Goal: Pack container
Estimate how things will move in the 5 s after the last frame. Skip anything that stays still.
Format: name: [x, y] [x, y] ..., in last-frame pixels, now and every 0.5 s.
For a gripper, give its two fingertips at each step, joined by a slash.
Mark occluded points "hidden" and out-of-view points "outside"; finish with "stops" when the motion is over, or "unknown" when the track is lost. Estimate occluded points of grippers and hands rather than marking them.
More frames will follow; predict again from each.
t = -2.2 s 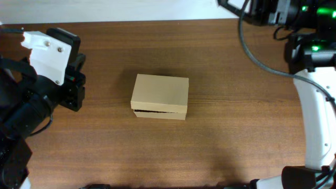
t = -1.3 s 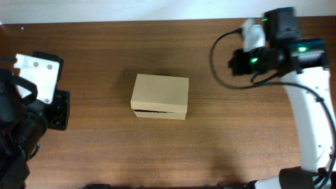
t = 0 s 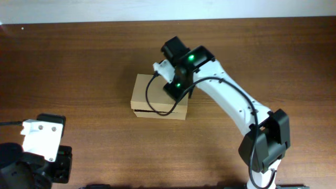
tan cardboard box: [160, 97] [157, 99] [154, 101] [154, 101] [157, 98] stops
robot's left gripper: [57, 134]/[57, 134] [57, 134]/[57, 134] [57, 134]/[57, 134] [57, 133]/[57, 133] [57, 131]/[57, 131] [74, 119]/[74, 119] [108, 112]/[108, 112] [125, 104]/[125, 104] [147, 99]/[147, 99] [147, 98]/[147, 98] [138, 105]/[138, 105]
robot's right gripper: [173, 95]/[173, 95] [157, 109]/[157, 109] [157, 115]/[157, 115] [157, 116]/[157, 116] [162, 99]/[162, 99] [158, 78]/[158, 78] [170, 60]/[170, 59] [184, 73]/[184, 73] [176, 92]/[176, 92] [173, 99]/[173, 99] [181, 95]/[181, 95]

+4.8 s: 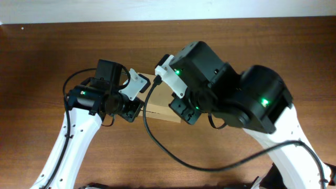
robot's left gripper: [140, 107]/[140, 107] [133, 102]/[133, 102] [112, 122]/[112, 122] [109, 145]/[109, 145] [104, 139]/[117, 143] [101, 136]/[126, 143] [107, 117]/[131, 122] [113, 121]/[132, 124] [116, 118]/[135, 120] [116, 130]/[134, 133] [120, 127]/[136, 129]
robot's right gripper: [176, 97]/[176, 97] [189, 92]/[189, 92] [189, 90]/[189, 90] [182, 95]/[182, 94] [178, 95]/[178, 95] [170, 100]/[170, 100] [166, 103]/[166, 103] [166, 103]/[166, 103] [166, 103]/[166, 103] [164, 100]/[164, 100] [165, 101]/[165, 101]

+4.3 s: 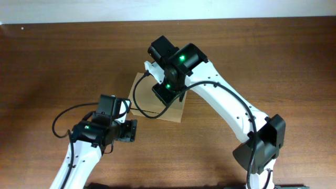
robot's left gripper: [116, 127]/[134, 129] [118, 131]/[135, 133] [121, 122]/[136, 124] [122, 124]/[137, 126] [122, 119]/[138, 121] [123, 118]/[138, 120] [124, 117]/[139, 118] [125, 112]/[140, 114] stops
robot's right gripper: [164, 99]/[164, 99] [164, 100]/[165, 100] [165, 101]/[165, 101] [164, 101]/[164, 101] [164, 100]/[164, 100] [163, 100]/[163, 100] [162, 100]/[163, 99] [161, 100]/[163, 99] [162, 100]/[162, 100] [156, 95]/[156, 95] [155, 93]/[155, 93]

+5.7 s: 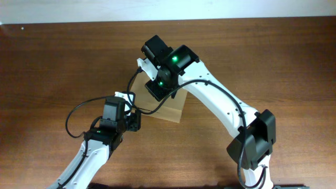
tan cardboard box: [158, 97] [158, 97] [158, 97] [158, 97] [158, 97] [158, 97] [156, 98] [159, 101] [159, 103] [159, 106] [159, 106]
robot's left gripper: [125, 112]/[140, 114] [125, 112]/[140, 114] [125, 111]/[140, 113] [125, 111]/[140, 113] [125, 111]/[140, 113] [125, 111]/[140, 113] [124, 109]/[138, 111] [124, 105]/[138, 107] [125, 106]/[138, 107] [118, 103]/[133, 105] [95, 96]/[113, 98]
robot's right gripper: [156, 94]/[156, 94] [156, 92]/[156, 92] [156, 94]/[156, 94] [156, 93]/[156, 93] [154, 92]/[154, 92] [153, 95]/[153, 95] [149, 95]/[149, 95] [149, 96]/[149, 96] [149, 97]/[149, 97] [145, 102]/[152, 95] [146, 84]/[157, 74]

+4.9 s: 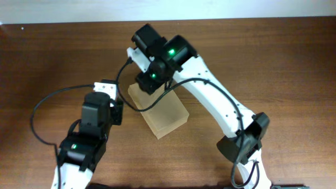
robot's left gripper: [100, 98]/[117, 100] [67, 98]/[101, 99] [12, 123]/[63, 117] outside outside outside outside outside outside stops
robot's right gripper: [142, 90]/[152, 80] [168, 61]/[186, 48] [237, 45]/[279, 36] outside outside outside outside [298, 161]/outside [295, 160]/[335, 175] stops

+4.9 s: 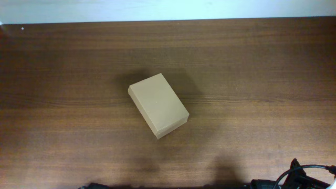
robot's left gripper: outside outside outside outside outside outside outside outside [63, 123]/[105, 129] [89, 114]/[120, 120] [91, 117]/[120, 120]
robot's right gripper: [295, 160]/[335, 175] [313, 135]/outside [281, 116]/[318, 117] [252, 109]/[281, 109] [244, 113]/[270, 113] stops

